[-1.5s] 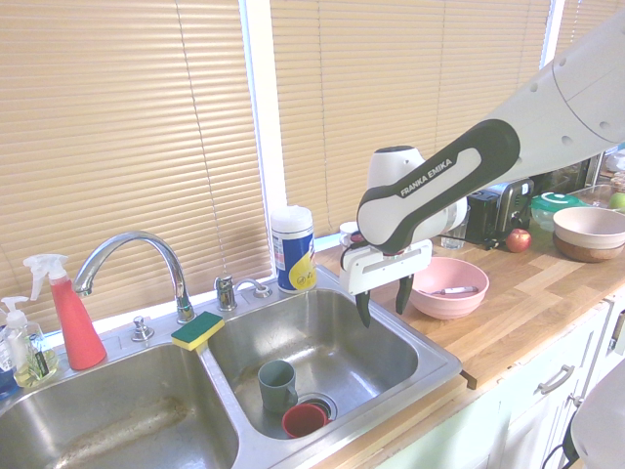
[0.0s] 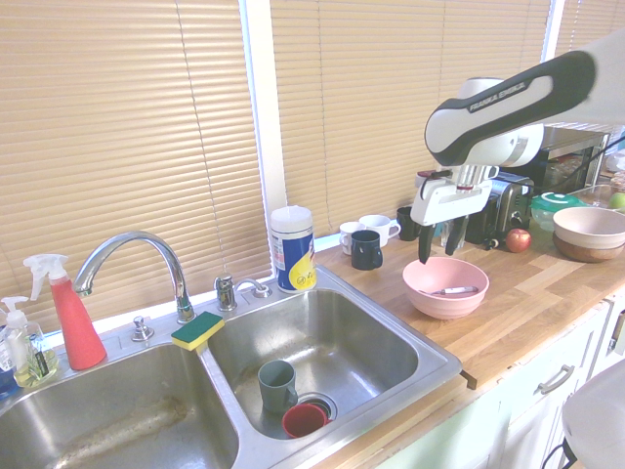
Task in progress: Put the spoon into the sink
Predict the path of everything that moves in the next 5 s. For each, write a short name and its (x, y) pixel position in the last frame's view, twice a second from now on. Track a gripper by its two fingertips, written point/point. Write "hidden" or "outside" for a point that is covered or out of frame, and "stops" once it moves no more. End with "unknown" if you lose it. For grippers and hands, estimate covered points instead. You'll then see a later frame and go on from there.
metal spoon with white handle: (447, 291) (447, 291) (447, 291) (449, 289) (449, 288) (449, 288) (449, 278) (448, 265) (430, 256) (365, 285) (330, 335)
robot gripper: (423, 263)/(449, 255) (437, 279)/(454, 264) (448, 293)/(460, 275) (445, 305)/(455, 290) (446, 306)/(453, 292) (446, 303)/(451, 295) (445, 293)/(449, 287) (443, 280)/(446, 276) (423, 273)/(426, 269) (359, 302)/(362, 298) (327, 351)/(331, 347)

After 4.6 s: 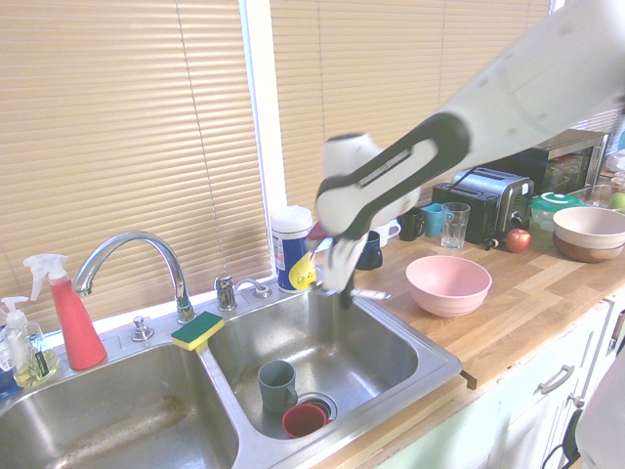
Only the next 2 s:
metal spoon with white handle: (351, 292) (325, 345) (322, 366) (323, 377) (324, 386)
robot gripper: (345, 309)/(348, 305) (323, 362)/(327, 357) (321, 381)/(325, 377) (317, 390)/(324, 381) (310, 397)/(321, 382)

